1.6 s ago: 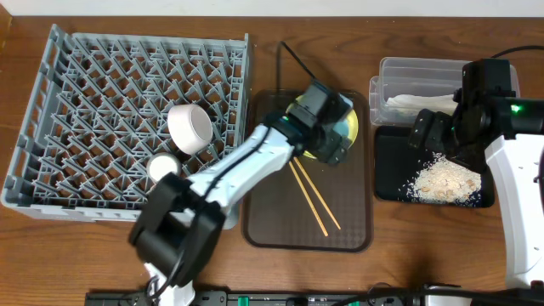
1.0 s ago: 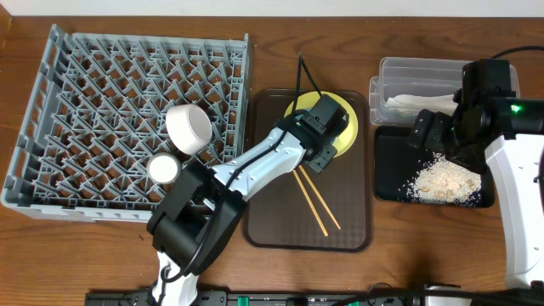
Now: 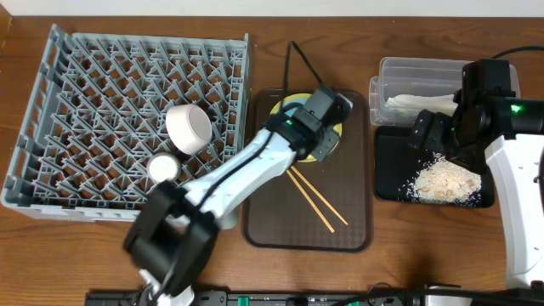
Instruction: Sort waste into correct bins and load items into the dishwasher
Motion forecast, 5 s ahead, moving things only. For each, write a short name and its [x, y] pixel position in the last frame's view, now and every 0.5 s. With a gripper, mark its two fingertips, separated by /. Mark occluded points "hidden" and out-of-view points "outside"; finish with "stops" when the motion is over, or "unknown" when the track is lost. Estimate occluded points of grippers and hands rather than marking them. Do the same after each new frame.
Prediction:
light blue bowl: [304, 118] [266, 88] [227, 57] [205, 49] [203, 64] [195, 74] [193, 88] stops
robot's left gripper: [321, 130]/[322, 131] [263, 68]/[265, 69] [207, 26]/[208, 26] [208, 40]/[209, 39] [196, 50]/[197, 49] [172, 63]/[173, 58] [143, 79]/[144, 60] [137, 80]/[143, 59] [217, 143]/[251, 135] [256, 170]/[293, 165] [271, 189]/[303, 178]

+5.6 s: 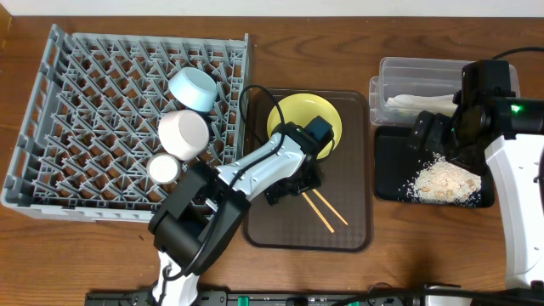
wooden chopstick: [303, 192] [300, 195] [296, 199] [294, 201] [291, 201] [283, 194] [281, 192] [281, 192] [281, 192] [281, 192] [285, 190]
robot's left gripper: [276, 199]/[305, 189] [283, 200]/[306, 191] [288, 201]/[300, 197] [293, 201]/[296, 199] [291, 201]/[293, 200] [266, 157]/[269, 157] [246, 147]/[256, 147] [270, 191]/[283, 189] [275, 201]/[290, 199] [282, 199]/[285, 199] [283, 197]/[285, 196]

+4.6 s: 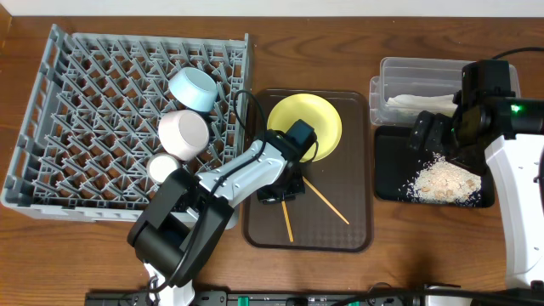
yellow plate: [304, 128] [310, 125] [316, 123] stops
wooden chopstick: [281, 192] [286, 190] [292, 187] [286, 195] [286, 195] [286, 195] [286, 195] [285, 195] [278, 181] [253, 149] [230, 130]
robot's left gripper: [283, 199]/[285, 198] [282, 193]/[283, 193] [257, 141]/[258, 141] [246, 145]/[249, 145] [275, 177]/[285, 176] [280, 197]/[293, 193] [281, 198]/[294, 193] [288, 197]/[289, 196] [277, 182]/[279, 181] [250, 146]/[252, 147] [228, 133]/[229, 133]

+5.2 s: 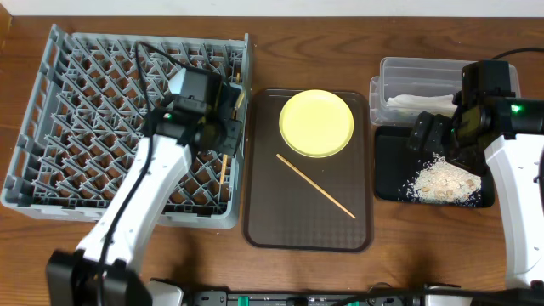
wooden chopstick: [230, 128] [227, 134] [224, 140] stops
wooden chopstick: [316, 186] [316, 186] [316, 186] [316, 186] [316, 186] [316, 186] [313, 189] [305, 196] [289, 183] [257, 157] [225, 134]
robot's left gripper: [230, 132]/[232, 133] [221, 127]/[239, 132] [267, 145]/[287, 142] [297, 171]/[314, 163] [295, 180]/[310, 171] [299, 185]/[314, 177] [301, 187]/[316, 179] [301, 191]/[302, 190] [282, 181]/[284, 180] [255, 136]/[257, 136] [225, 121]/[227, 121]

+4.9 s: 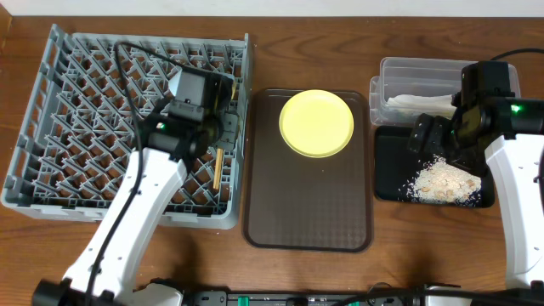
yellow plate: [316, 123] [316, 123] [316, 123] [316, 123] [316, 123] [316, 123] [316, 123] [313, 125] [306, 129] [308, 120] [278, 94]
wooden chopstick: [225, 133] [225, 138] [225, 143] stops
robot's left gripper: [224, 121]/[226, 122] [227, 116]/[236, 119] [219, 117]/[250, 120] [250, 74]/[281, 80] [318, 129]/[338, 148] [329, 142]/[344, 164] [330, 148]/[338, 161] [331, 154]/[333, 156] [327, 158]/[327, 159] [334, 140]/[335, 142] [308, 98]/[310, 99]

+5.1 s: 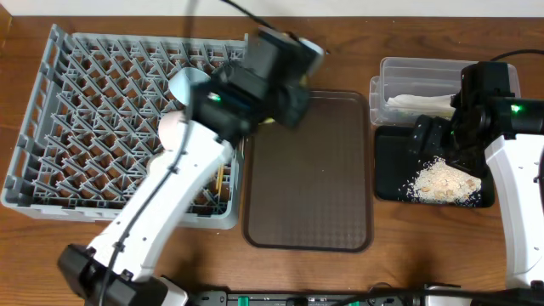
yellow plate: [270, 88] [255, 88] [239, 88] [233, 94] stops
robot's left gripper: [297, 91]/[299, 92] [260, 68]/[261, 69] [245, 70]/[246, 70] [232, 75]/[234, 75] [206, 82]/[230, 75] [164, 103]/[201, 95] [163, 139]/[201, 132] [159, 164]/[199, 159] [153, 182]/[198, 176] stops
robot's right gripper: [412, 145]/[457, 164] [412, 146]/[457, 164] [412, 146]/[457, 165] [412, 146]/[457, 165] [411, 137]/[457, 153] [389, 86]/[435, 90] [392, 122]/[437, 129] [405, 168]/[453, 174] [409, 204]/[458, 210] [408, 211]/[457, 217] [411, 181]/[460, 182]

